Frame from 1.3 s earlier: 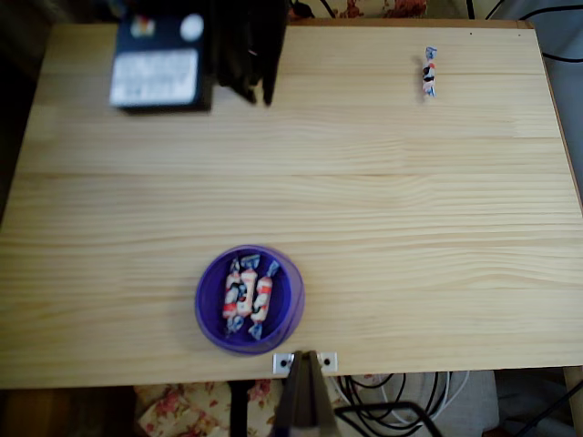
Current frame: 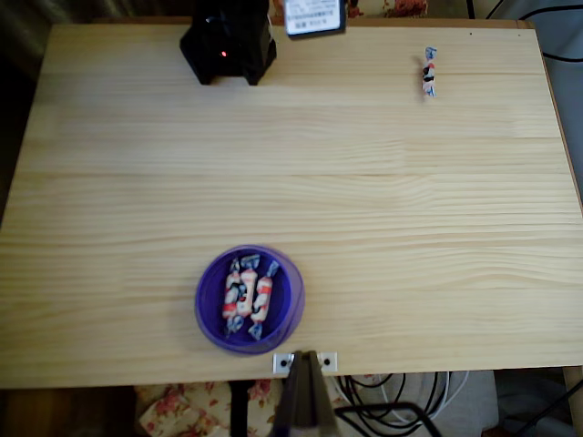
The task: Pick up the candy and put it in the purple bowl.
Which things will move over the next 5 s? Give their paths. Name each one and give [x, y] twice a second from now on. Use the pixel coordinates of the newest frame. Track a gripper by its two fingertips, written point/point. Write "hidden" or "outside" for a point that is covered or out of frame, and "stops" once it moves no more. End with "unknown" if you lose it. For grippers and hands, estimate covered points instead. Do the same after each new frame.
wrapped candy: [429, 73] [429, 73] [429, 73] [429, 73] [430, 73] [431, 74] [441, 78] [436, 83] [418, 105] [380, 147] [287, 248]
gripper: [348, 10]/[338, 11] [367, 5]/[357, 7] [410, 42]/[400, 43] [440, 41]/[418, 46] [445, 61]/[425, 64] [440, 72]/[421, 73] [444, 76]/[434, 77] [442, 79]/[435, 80] [438, 80]/[429, 79] [385, 135]/[373, 135] [295, 244]/[284, 242]

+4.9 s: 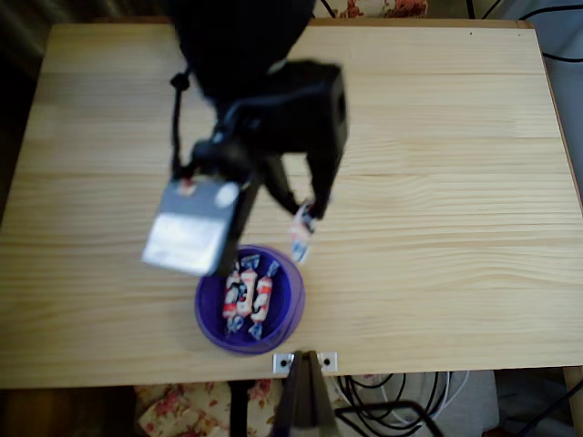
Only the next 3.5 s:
wrapped candy: [305, 228] [251, 291] [254, 302] stops
gripper: [318, 219]/[307, 217] [263, 282]/[254, 278] [262, 296]/[249, 291] [254, 275]/[254, 275] [236, 190]/[236, 190] [225, 176]/[225, 176] [222, 182]/[222, 182] [221, 182]/[221, 182]

